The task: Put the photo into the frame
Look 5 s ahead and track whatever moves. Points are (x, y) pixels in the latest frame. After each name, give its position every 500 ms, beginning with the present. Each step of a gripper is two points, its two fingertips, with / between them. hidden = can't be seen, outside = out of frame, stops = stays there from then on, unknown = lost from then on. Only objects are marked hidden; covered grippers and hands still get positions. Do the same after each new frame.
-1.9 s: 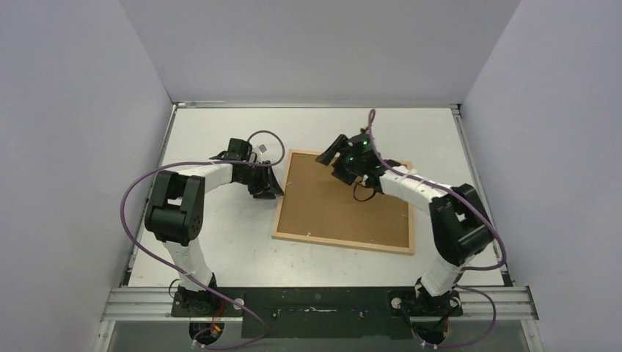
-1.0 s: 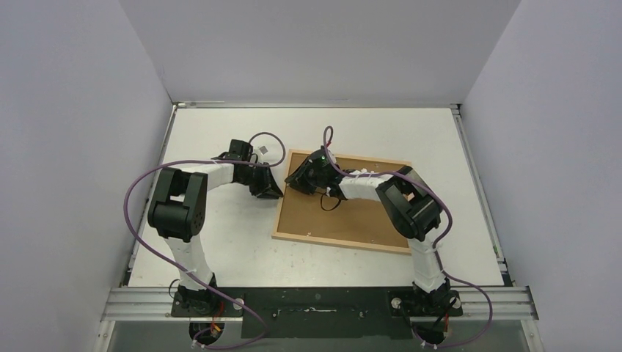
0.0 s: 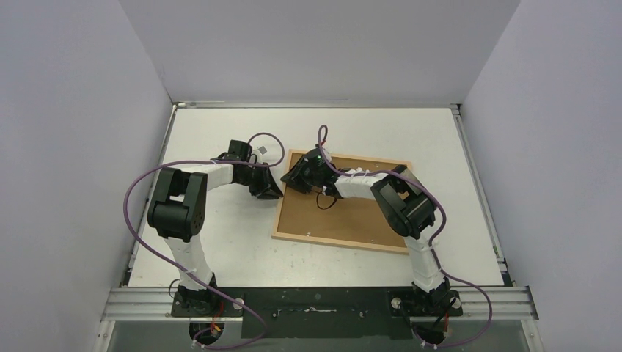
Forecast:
wooden picture frame with photo: (347, 198) (347, 197) (347, 197) (347, 197) (347, 197) (348, 197) (351, 205) (353, 210) stops
robot's left gripper: (280, 197)/(283, 195) (276, 197)/(280, 194) (270, 185)/(278, 178) (274, 174)/(284, 167) (278, 175)/(286, 171) (283, 176)/(285, 175) (285, 194)/(286, 193) (280, 204)/(283, 203) (274, 157)/(287, 153) (288, 162)/(300, 161) (296, 169)/(307, 170)
robot's right gripper: (282, 179)/(287, 184) (281, 173)/(287, 178) (319, 142)/(328, 149) (330, 147)/(341, 155) (309, 151)/(316, 155) (314, 158)/(322, 162) (333, 160)/(345, 166) (338, 153)/(350, 160) (349, 157)/(362, 164) (411, 177)/(431, 194) (432, 215)/(445, 243)

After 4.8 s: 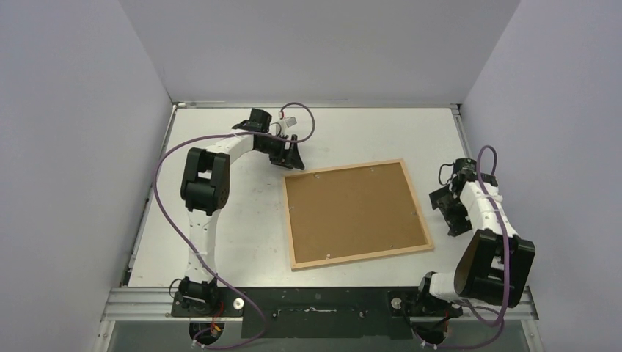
robot's left gripper: (294, 167)/(304, 168) (297, 172)/(307, 172) (295, 177)/(302, 176) (283, 203)/(287, 203) (276, 213)/(284, 211) (279, 212)/(283, 212) (280, 221)/(286, 219) stops
robot's right gripper: (434, 209)/(450, 234) (420, 231)/(427, 261) (412, 213)/(422, 241) (402, 169)/(415, 191) (401, 168)/(419, 184) (326, 186)/(339, 194) (298, 204)/(302, 207) (293, 211)/(297, 214) (290, 210)/(295, 213) (288, 207)/(294, 211) (288, 206)/(293, 210)

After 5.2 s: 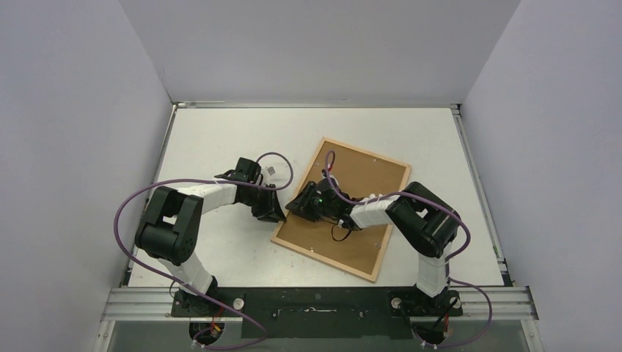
robot's right gripper: (288, 206)/(293, 210) (286, 205)/(293, 210) (285, 204)/(290, 209) (300, 198)/(307, 203) (304, 199)/(311, 199) (299, 211)/(307, 205) (300, 211)/(306, 202) (297, 210)/(302, 201) (294, 208)/(299, 199) (295, 205)/(299, 198) (301, 200)/(308, 193)

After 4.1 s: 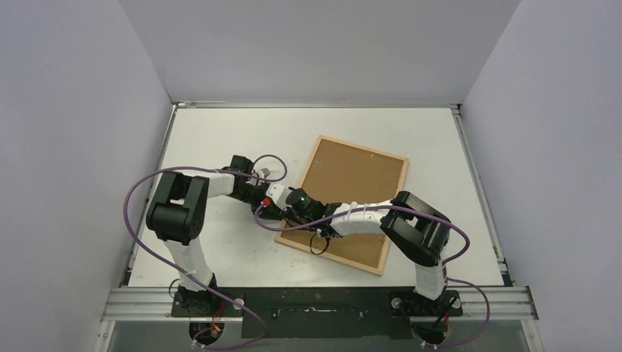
robot's left gripper: (284, 218)/(286, 216) (284, 215)/(286, 213) (281, 208)/(284, 205) (275, 197)/(285, 190) (281, 188)/(295, 184) (294, 194)/(298, 193) (297, 212)/(305, 209) (252, 214)/(261, 205) (251, 215)/(259, 206) (252, 216)/(261, 207) (259, 214)/(271, 202)
robot's right gripper: (294, 208)/(299, 199) (295, 204)/(299, 198) (310, 189)/(319, 183) (369, 173)/(389, 179) (392, 205)/(410, 213) (388, 200)/(402, 206) (344, 182)/(359, 185) (298, 194)/(310, 195) (303, 194)/(310, 195) (304, 195)/(309, 195) (299, 191)/(304, 192)

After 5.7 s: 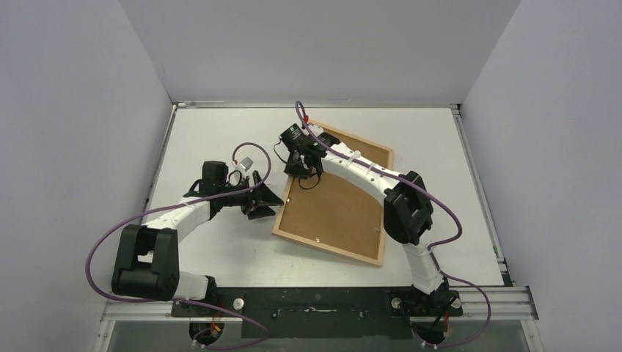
wooden picture frame with photo: (339, 191) (333, 188) (329, 185) (318, 177) (300, 163) (298, 160) (306, 165) (318, 166) (326, 165) stops
robot's left gripper: (276, 212)/(284, 202) (282, 210)/(288, 203) (280, 205)/(283, 203) (274, 185)/(278, 184) (261, 152)/(267, 153) (266, 148)/(271, 151) (274, 158)/(279, 164) (292, 157)/(296, 164) (304, 165)/(308, 173) (312, 164)/(326, 194) (316, 159)/(335, 184)
robot's right gripper: (289, 174)/(293, 175) (283, 170)/(288, 172) (279, 168)/(283, 170) (282, 140)/(299, 152) (304, 108)/(326, 129) (303, 107)/(323, 129) (306, 120)/(325, 141) (320, 133)/(336, 150) (334, 148)/(343, 158) (342, 151)/(348, 157) (347, 155)/(352, 159)

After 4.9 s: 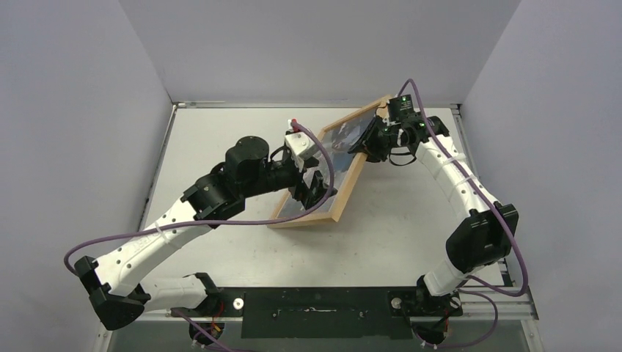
wooden picture frame with photo: (328, 168) (313, 177) (306, 186) (307, 188) (307, 188) (307, 188) (307, 188) (306, 189) (308, 190) (309, 189) (312, 173)
robot's left gripper: (319, 162)/(337, 189) (270, 157)/(296, 160) (242, 188)/(266, 183) (237, 190)/(260, 183) (232, 201)/(256, 193) (233, 231)/(258, 221) (253, 249)/(267, 246) (253, 253)/(269, 250) (253, 245)/(266, 239) (244, 223)/(257, 215) (246, 170)/(257, 162)
robot's right gripper: (349, 153)/(354, 157) (339, 166)/(344, 169) (335, 183)/(344, 187) (346, 172)/(363, 180) (355, 156)/(374, 166) (341, 129)/(359, 138) (332, 127)/(348, 133) (331, 130)/(345, 134) (340, 135)/(354, 140) (357, 150)/(374, 156) (365, 174)/(385, 179)

